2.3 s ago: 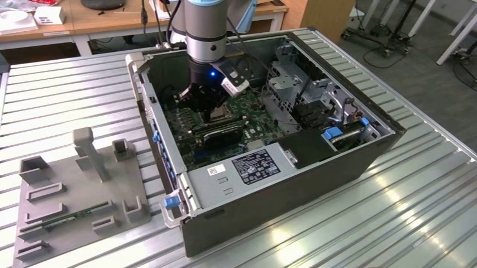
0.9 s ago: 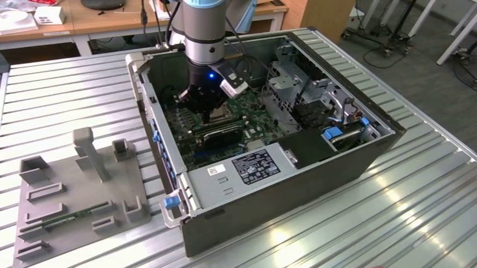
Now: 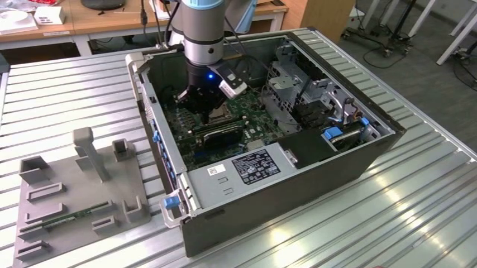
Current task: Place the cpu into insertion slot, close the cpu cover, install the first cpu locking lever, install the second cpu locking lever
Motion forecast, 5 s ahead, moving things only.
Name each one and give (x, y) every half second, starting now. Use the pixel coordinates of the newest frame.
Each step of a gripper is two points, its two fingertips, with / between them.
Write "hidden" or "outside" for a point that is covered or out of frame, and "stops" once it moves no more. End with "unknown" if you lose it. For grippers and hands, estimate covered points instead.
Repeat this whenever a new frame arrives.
gripper: (206, 124)/(206, 124) (206, 124)/(205, 124) (205, 124)/(205, 124) (205, 124)/(205, 124) (205, 124)/(205, 124) (205, 122)/(205, 122) (205, 117)/(205, 117) (205, 114)/(205, 114) (205, 111)/(204, 111) (206, 110)/(206, 110) (209, 110)/(209, 110)

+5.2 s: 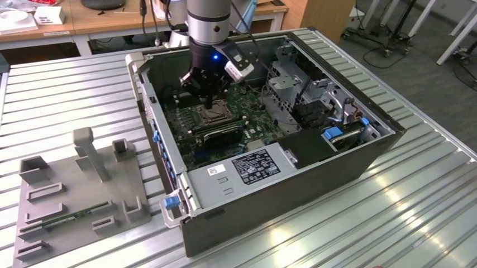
gripper: (210, 110)/(210, 110) (211, 110)/(211, 110) (213, 111)/(212, 111) (213, 111)/(213, 111) (212, 113)/(212, 114) (212, 116)/(212, 116) (210, 119)/(210, 119) (208, 122)/(208, 122) (208, 123)/(207, 123) stops

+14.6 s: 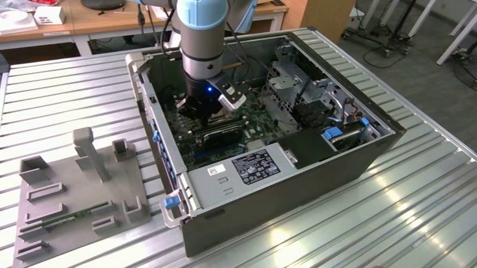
gripper: (205, 128)/(205, 128) (205, 127)/(205, 127) (205, 125)/(205, 126) (205, 123)/(205, 123) (205, 121)/(205, 121) (205, 121)/(205, 121) (207, 120)/(207, 120) (212, 119)/(212, 119) (217, 117)/(217, 117) (220, 116)/(220, 116) (219, 113)/(219, 113)

